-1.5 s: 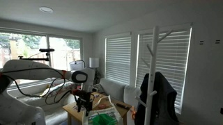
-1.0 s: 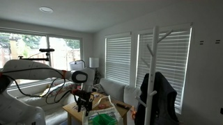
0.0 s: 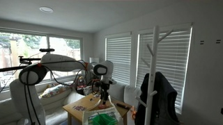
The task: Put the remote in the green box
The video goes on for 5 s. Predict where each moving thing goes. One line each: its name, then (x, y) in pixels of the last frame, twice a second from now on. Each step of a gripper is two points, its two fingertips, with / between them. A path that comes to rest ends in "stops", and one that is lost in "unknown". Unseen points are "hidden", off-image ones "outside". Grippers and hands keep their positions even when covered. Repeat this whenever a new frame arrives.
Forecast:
gripper: (104, 104)/(102, 100) (103, 104)/(102, 100) (110, 103)/(111, 98) (121, 100)/(123, 95) (122, 103)/(126, 99) (122, 103)/(126, 99) (123, 107)/(127, 104) (122, 108)/(126, 104) (122, 108)/(125, 105) (123, 108)/(125, 107) (124, 106)/(126, 104)

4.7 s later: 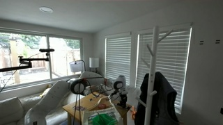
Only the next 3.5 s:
black remote control: (124, 106) (122, 103) (116, 107) (106, 111) (101, 113) (101, 116) (101, 119) (101, 118)
gripper: (124, 108)/(125, 106) (122, 105)/(124, 103) (116, 109)/(119, 108) (103, 114)/(107, 113) (100, 115)/(104, 113) (100, 119)/(104, 118) (100, 121)/(104, 119) (100, 121)/(103, 119)

